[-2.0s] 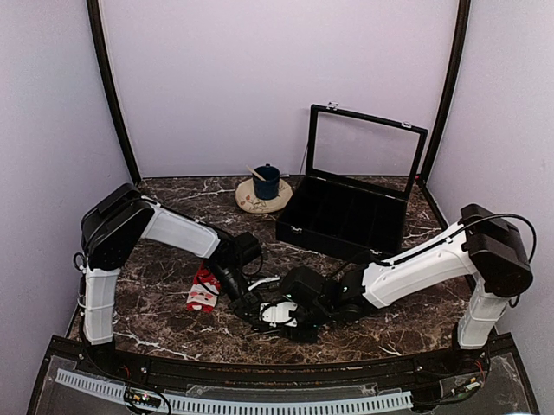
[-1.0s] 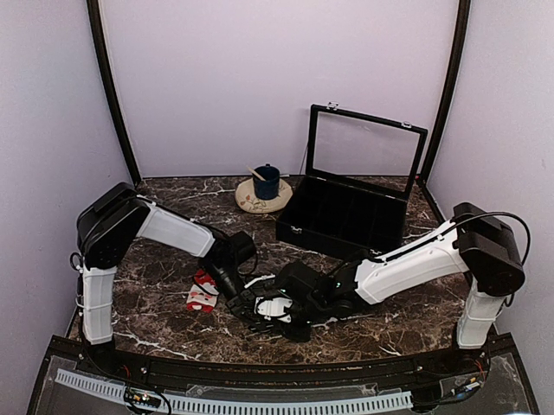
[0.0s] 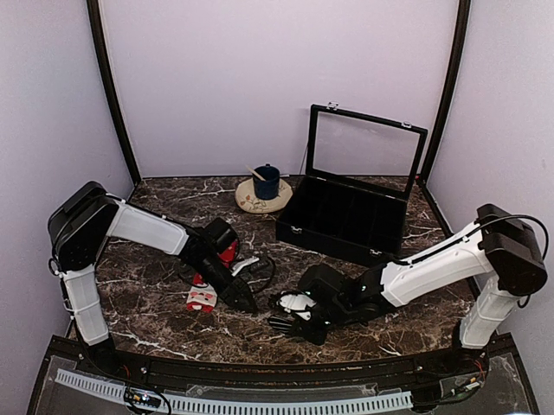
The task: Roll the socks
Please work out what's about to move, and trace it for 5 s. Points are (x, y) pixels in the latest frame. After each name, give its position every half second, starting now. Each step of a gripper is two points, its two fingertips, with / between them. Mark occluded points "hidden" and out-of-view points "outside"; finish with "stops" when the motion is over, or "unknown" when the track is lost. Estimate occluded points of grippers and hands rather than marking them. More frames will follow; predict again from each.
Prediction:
black striped sock: (285, 325) (294, 302) (292, 235) (330, 202) (352, 216) (352, 229) (352, 232) stops
robot's left gripper: (252, 307)/(255, 310) (248, 271)/(253, 275) (235, 238)/(241, 243) (214, 237)/(222, 241) (201, 233)/(210, 236) (196, 232)/(202, 233) stops
robot's right gripper: (292, 331)/(293, 328) (301, 310)/(303, 308) (296, 245)/(298, 244) (334, 208)/(336, 207) (357, 225)/(359, 225) (355, 240)/(358, 239) (355, 242)/(357, 241) (353, 243)/(355, 243) (356, 245)/(358, 244) stops

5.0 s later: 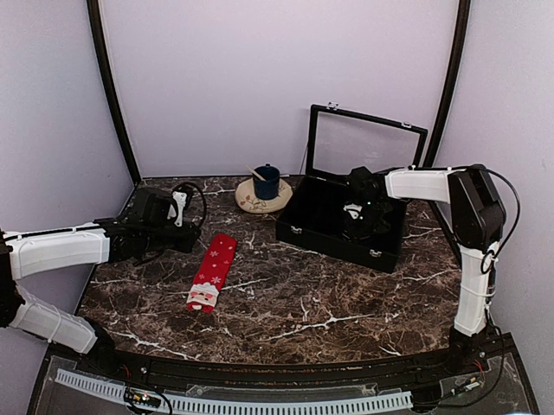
red Santa sock: (212, 271) (212, 271) (212, 271) (212, 271) (212, 271) (212, 271) (212, 271) (212, 271) (214, 271) (224, 272) (237, 273)
robot's left gripper: (192, 231)/(199, 232) (190, 230)/(202, 233) (191, 233)/(205, 236) (192, 242)/(207, 245) (193, 259)/(206, 261) (187, 257)/(201, 258) (181, 274)/(191, 273) (187, 293)/(193, 292) (189, 300)/(194, 300) (206, 305)/(211, 304) (236, 308)/(240, 307)
robot's right gripper: (356, 246)/(359, 245) (351, 244)/(362, 242) (353, 241)/(366, 239) (358, 225)/(371, 223) (326, 206)/(343, 198) (318, 138)/(351, 132) (296, 162)/(310, 156) (274, 208)/(282, 203) (250, 236)/(251, 235) (235, 248)/(236, 248) (237, 252)/(242, 249)

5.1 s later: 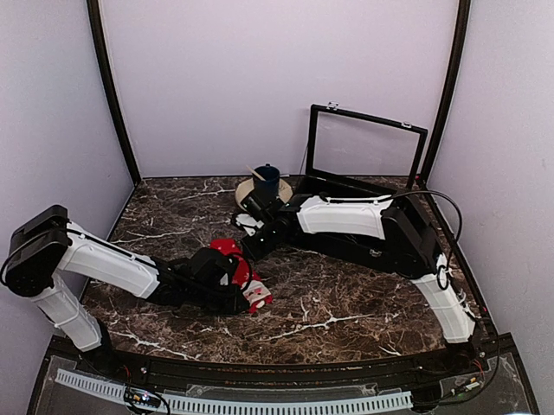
red Santa sock: (241, 273) (240, 274) (239, 275) (239, 275) (239, 275) (240, 275) (242, 279) (244, 289) stops
robot's left gripper: (244, 307)/(249, 307) (235, 305)/(244, 305) (210, 278)/(224, 278) (190, 274)/(205, 275) (184, 271)/(200, 272) (182, 271)/(198, 271) (182, 271)/(197, 272) (189, 280)/(204, 283) (205, 293)/(216, 300) (220, 302)/(230, 314) (235, 306)/(244, 322)
robot's right gripper: (246, 255)/(253, 251) (263, 247)/(273, 242) (272, 297)/(279, 281) (267, 314)/(270, 291) (261, 310)/(262, 289) (264, 309)/(265, 298) (265, 312)/(265, 311) (254, 320)/(254, 320) (255, 325)/(255, 325) (255, 314)/(255, 314) (255, 316)/(255, 316)

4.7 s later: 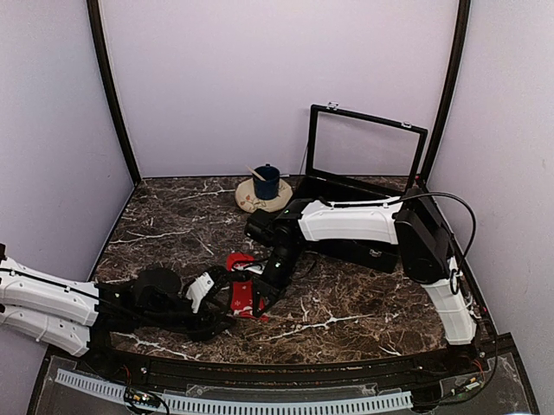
red Santa sock: (244, 287) (245, 288) (245, 288) (245, 289) (245, 289) (245, 289) (245, 289) (244, 292) (243, 294) (242, 296) (236, 300)
robot's left gripper: (226, 308)/(235, 322) (241, 305)/(249, 322) (246, 307)/(253, 321) (249, 311)/(253, 320) (247, 313)/(251, 321) (248, 315)/(250, 319) (247, 318)/(248, 319) (244, 320)/(245, 321) (241, 321)/(242, 322) (241, 325)/(241, 325) (228, 330)/(229, 330)
robot's right gripper: (256, 315)/(256, 315) (255, 316)/(255, 316) (255, 316)/(255, 316) (257, 317)/(257, 317) (257, 317)/(258, 317) (257, 317)/(258, 317) (257, 317)/(259, 315) (263, 316)/(267, 314) (264, 305)/(268, 302) (269, 296)/(274, 292) (268, 302)/(272, 295)

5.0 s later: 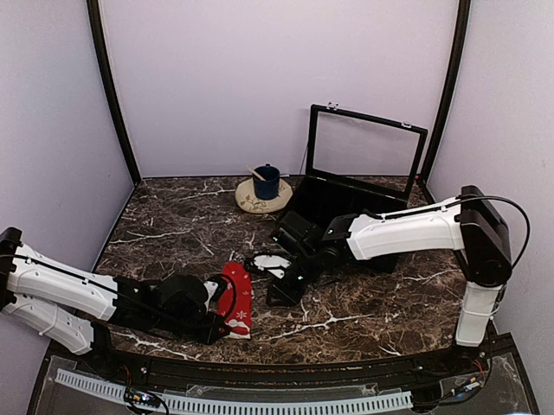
robot's left gripper: (227, 330)/(228, 330) (221, 330)/(222, 330) (219, 332)/(220, 332) (220, 334)/(220, 334) (220, 334)/(221, 334) (220, 334)/(220, 334) (219, 332)/(220, 332) (217, 332)/(218, 332) (208, 321)/(219, 321) (200, 314)/(211, 314) (197, 312)/(205, 313)
robot's right gripper: (268, 304)/(272, 297) (257, 314)/(259, 305) (247, 336)/(248, 325) (235, 344)/(234, 331) (233, 346)/(231, 332) (233, 342)/(231, 328) (234, 338)/(233, 326) (233, 334)/(233, 329) (232, 331)/(232, 330) (236, 330)/(236, 330) (245, 330)/(245, 329)

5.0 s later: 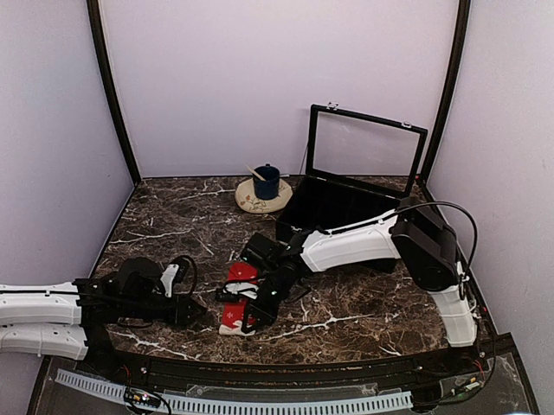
red Santa sock: (239, 298) (247, 302) (250, 303) (252, 303) (252, 304) (252, 305) stops
robot's left gripper: (198, 311)/(206, 312) (217, 321)/(225, 329) (240, 327)/(247, 341) (244, 328)/(251, 343) (244, 331)/(251, 345) (245, 333)/(251, 345) (247, 338)/(249, 342) (249, 340)/(249, 341) (249, 341)/(249, 342) (248, 341)/(248, 342) (253, 341)/(254, 342)
robot's right gripper: (246, 330)/(246, 330) (254, 333)/(254, 333) (258, 334)/(259, 334) (260, 335)/(260, 335) (260, 336)/(261, 336) (261, 337)/(261, 337) (261, 337)/(261, 337) (261, 337)/(262, 336) (261, 331)/(264, 329) (267, 317)/(271, 315) (279, 306)/(283, 303)

